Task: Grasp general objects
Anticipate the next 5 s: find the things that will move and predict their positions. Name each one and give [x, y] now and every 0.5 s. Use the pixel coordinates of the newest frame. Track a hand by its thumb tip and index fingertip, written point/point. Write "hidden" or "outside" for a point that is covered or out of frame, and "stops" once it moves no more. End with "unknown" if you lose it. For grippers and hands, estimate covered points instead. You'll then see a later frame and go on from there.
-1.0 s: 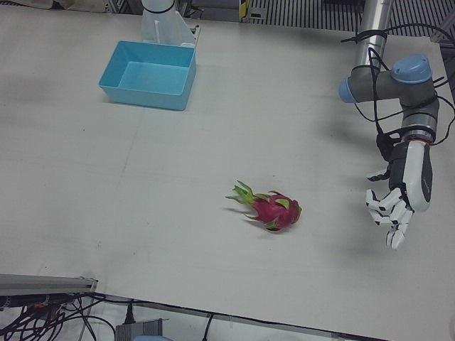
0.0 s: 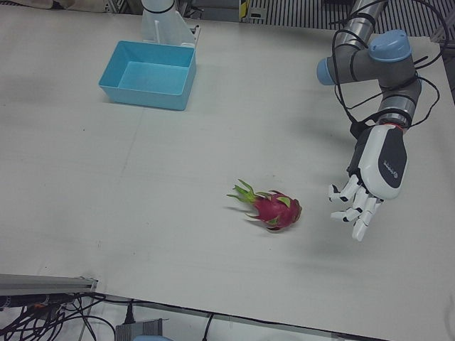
five-fingered robot hand: [336, 188]/[331, 196] [310, 191]/[297, 206] [284, 194]/[263, 217] [257, 197]/[230, 227] [260, 197]/[235, 228] [266, 197]/[244, 229] [268, 196]/[247, 227] [267, 194]/[247, 224] [266, 193]/[247, 221] [269, 192]/[249, 221] [273, 192]/[254, 220]

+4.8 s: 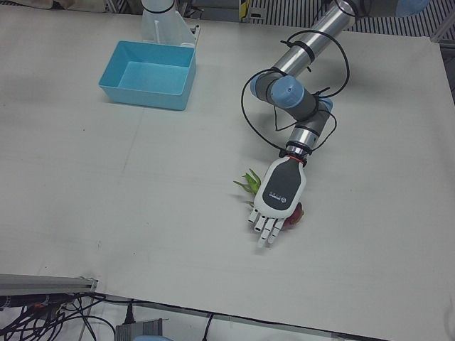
pink dragon fruit: [274, 205] [280, 204] [266, 193] [241, 169] [214, 137] [199, 101] [184, 65] [161, 49] [153, 63] [145, 74] [133, 72]
five-fingered robot hand: [271, 192]/[250, 222] [276, 192]/[258, 218] [260, 181]/[241, 204] [234, 156]/[212, 176] [207, 124]/[183, 141] [193, 89]/[170, 102] [178, 54]/[158, 63] [154, 36]/[135, 44] [137, 25]/[118, 34] [144, 44]/[126, 55] [160, 72]/[143, 85]

